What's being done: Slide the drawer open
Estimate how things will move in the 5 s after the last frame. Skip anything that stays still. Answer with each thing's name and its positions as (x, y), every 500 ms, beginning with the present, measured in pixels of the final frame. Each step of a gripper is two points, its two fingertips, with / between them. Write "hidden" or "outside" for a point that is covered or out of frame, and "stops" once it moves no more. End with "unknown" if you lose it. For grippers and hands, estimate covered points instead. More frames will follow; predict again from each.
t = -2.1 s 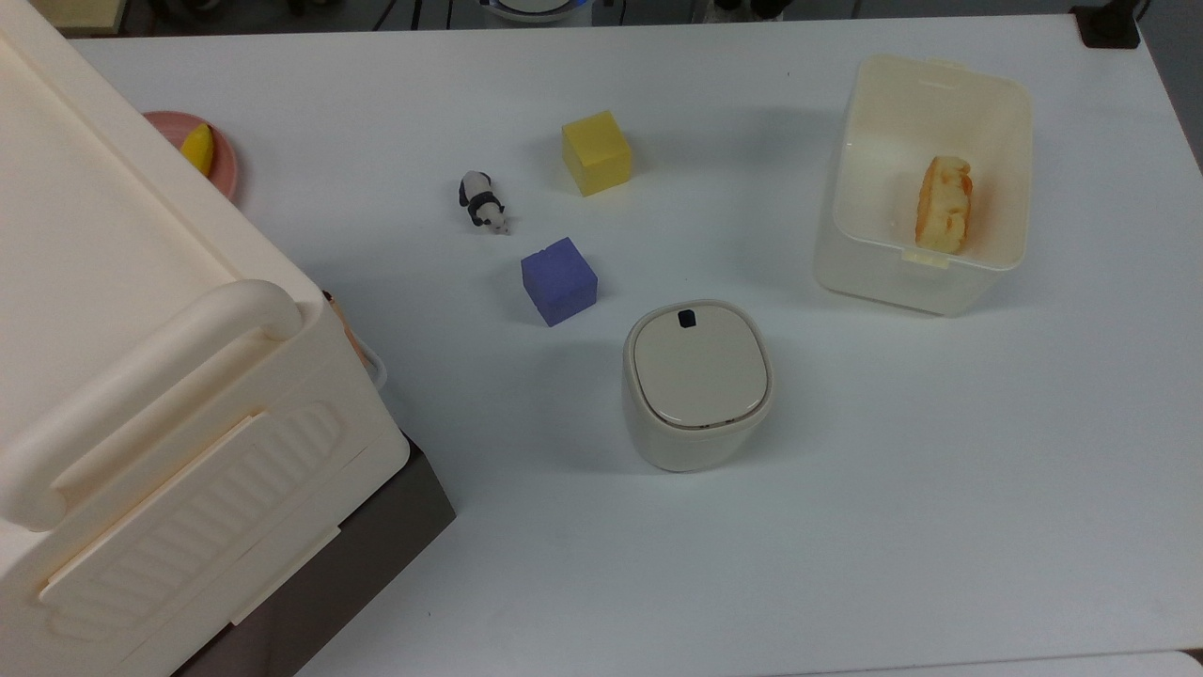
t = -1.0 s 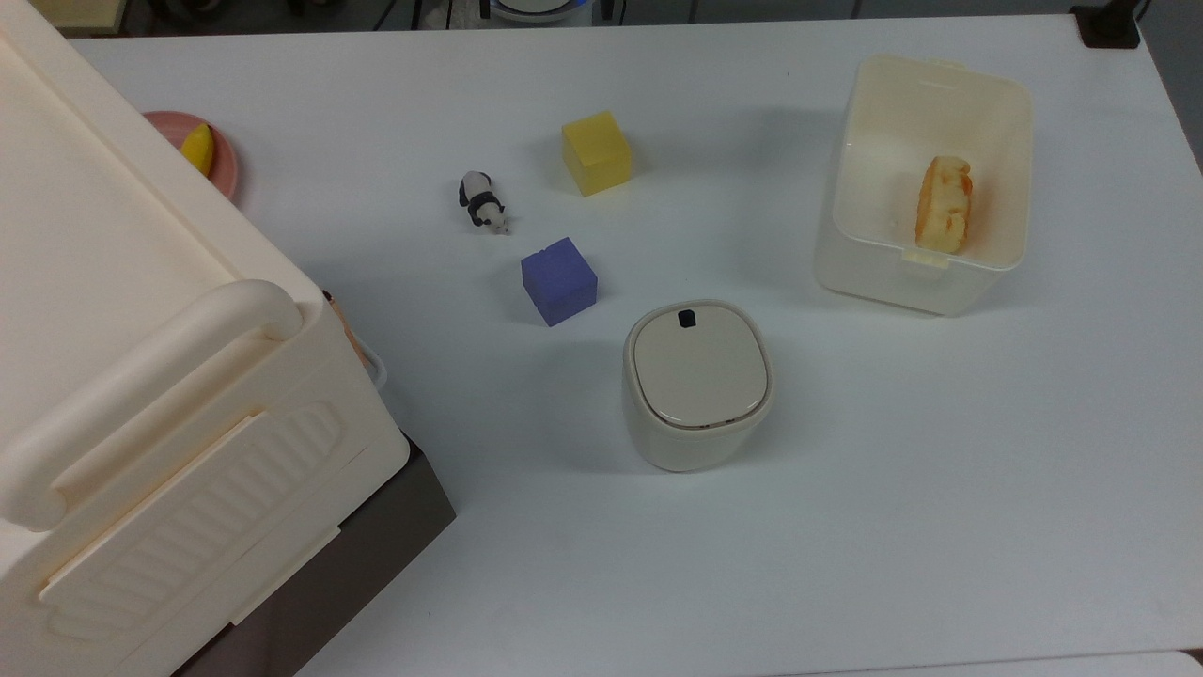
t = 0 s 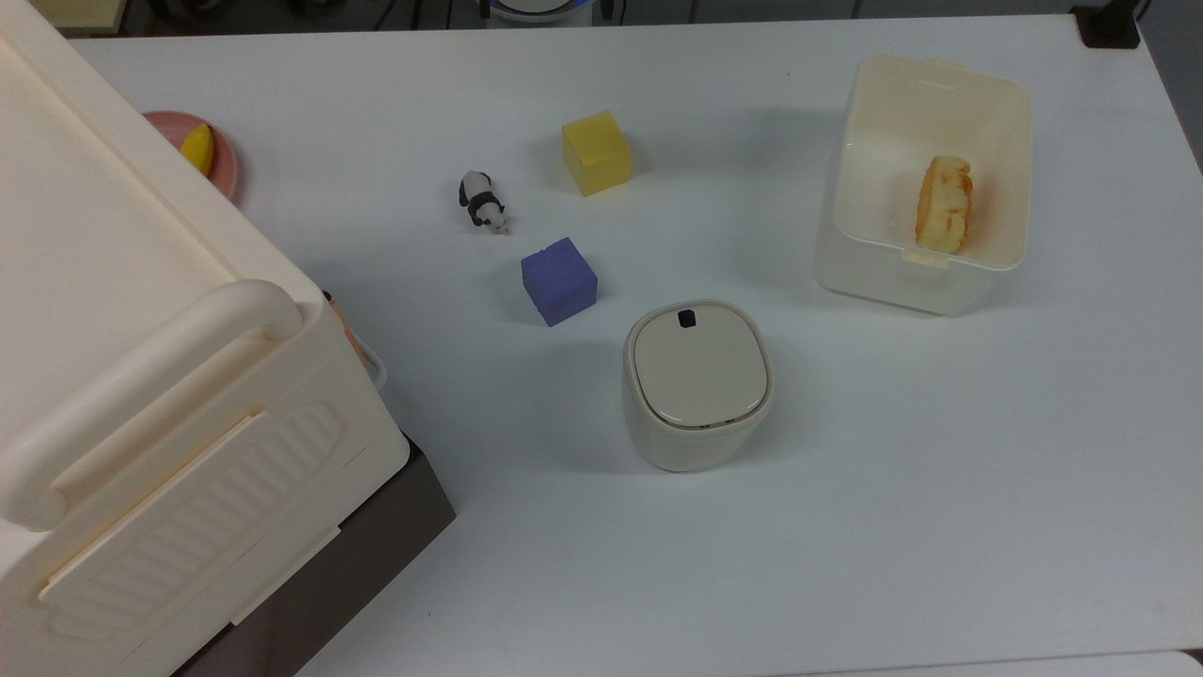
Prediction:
gripper: (488, 13)/(598, 15) (488, 17)/(598, 19) (490, 39)/(597, 39) (463, 105)/(568, 108) (411, 159)/(514, 167) (369, 181)/(466, 193) (374, 175)/(469, 207) (366, 182)/(462, 206) (330, 212)/(421, 234) (321, 265)/(401, 277) (312, 280)/(387, 288)

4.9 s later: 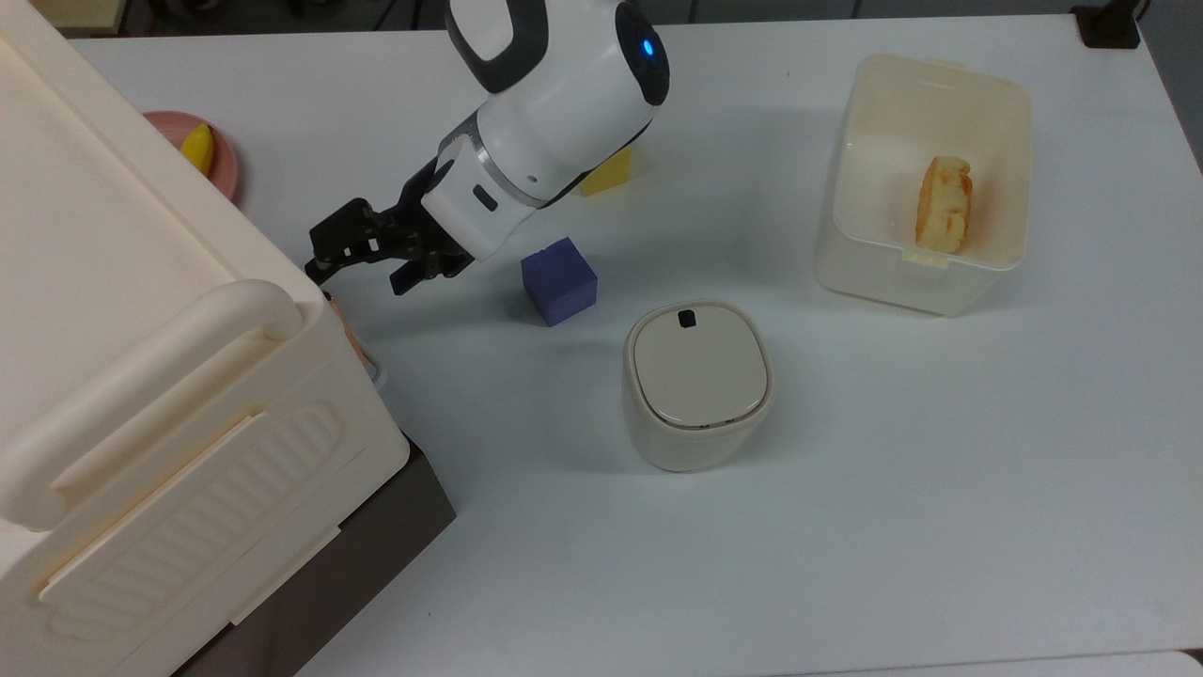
gripper: (315, 276)/(392, 285) (291, 286)/(361, 294) (280, 288)/(336, 295) (270, 289)/(322, 296) (281, 293)/(330, 298) (313, 300)/(358, 303) (312, 300)/(350, 303) (293, 298)/(326, 301) (298, 299)/(310, 300) stops

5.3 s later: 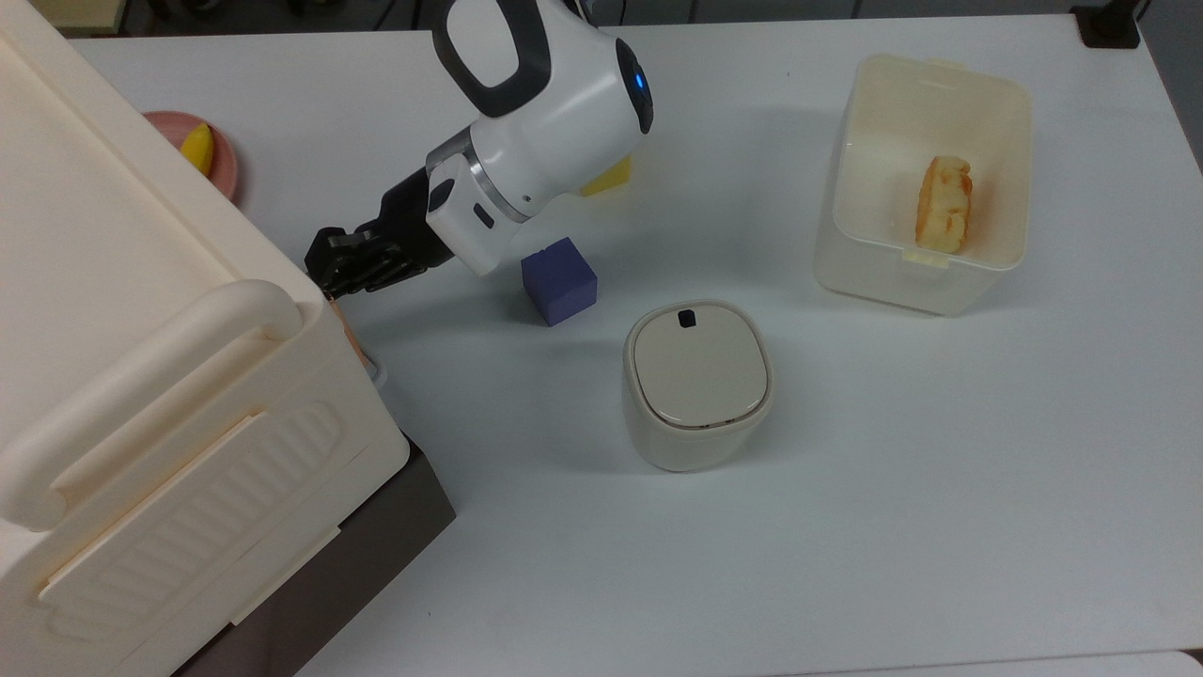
wooden drawer with white handle: (211, 414) (211, 414) (212, 414) (219, 412) (228, 409) (238, 402) (254, 393) (281, 380) (316, 365) (320, 363) (352, 352)
large cream plastic case: (147, 372) (147, 372) (148, 372) (151, 372) (155, 372) (156, 372) (159, 372) (164, 373) (169, 374) stops
dark brown cabinet: (197, 470) (197, 470) (199, 470) (202, 470) (205, 470) (207, 471) (210, 472) (215, 472) (220, 474) stops
gripper: (299, 299)/(310, 300) (300, 299)/(312, 299) (302, 298)/(313, 298) (311, 296)/(322, 297) (316, 294)/(328, 295) (325, 290)/(337, 291) (340, 283)/(351, 284) (373, 270)/(383, 271) (409, 260)/(420, 261) (413, 259)/(423, 260) (449, 251)/(459, 252)

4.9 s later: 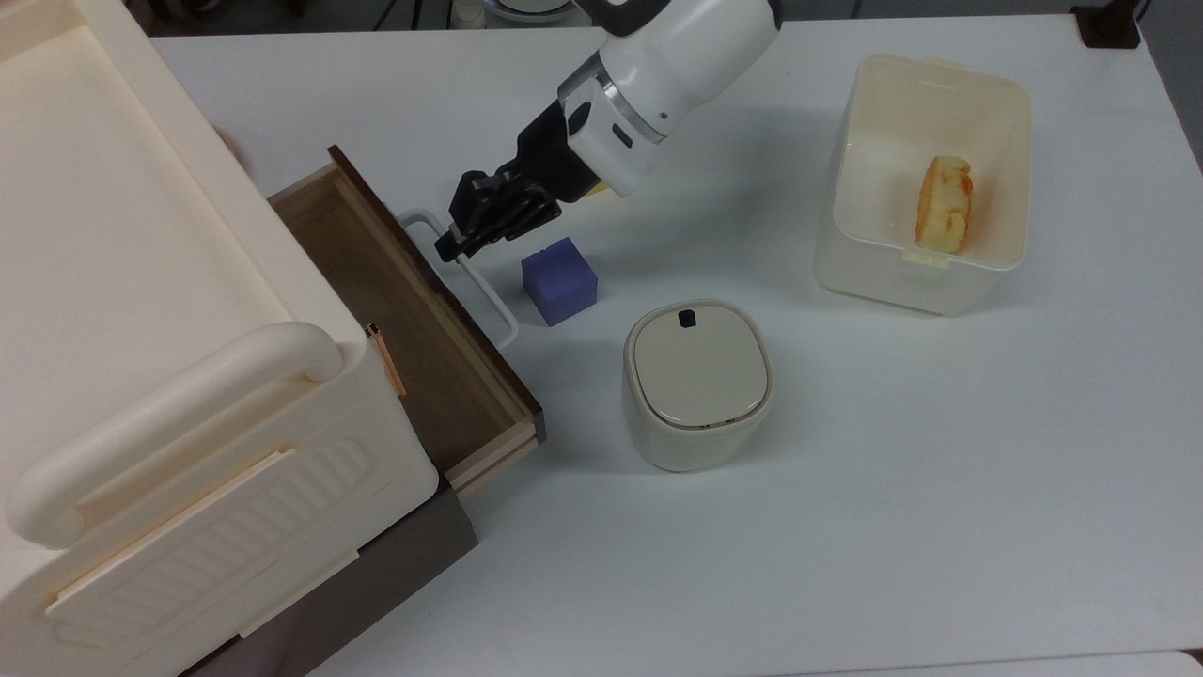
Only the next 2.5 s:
gripper: (444, 253)/(455, 254) (462, 246)/(473, 247) (465, 230)/(519, 238) (490, 215)/(553, 225) (614, 144)/(682, 152) (610, 112)/(696, 131)

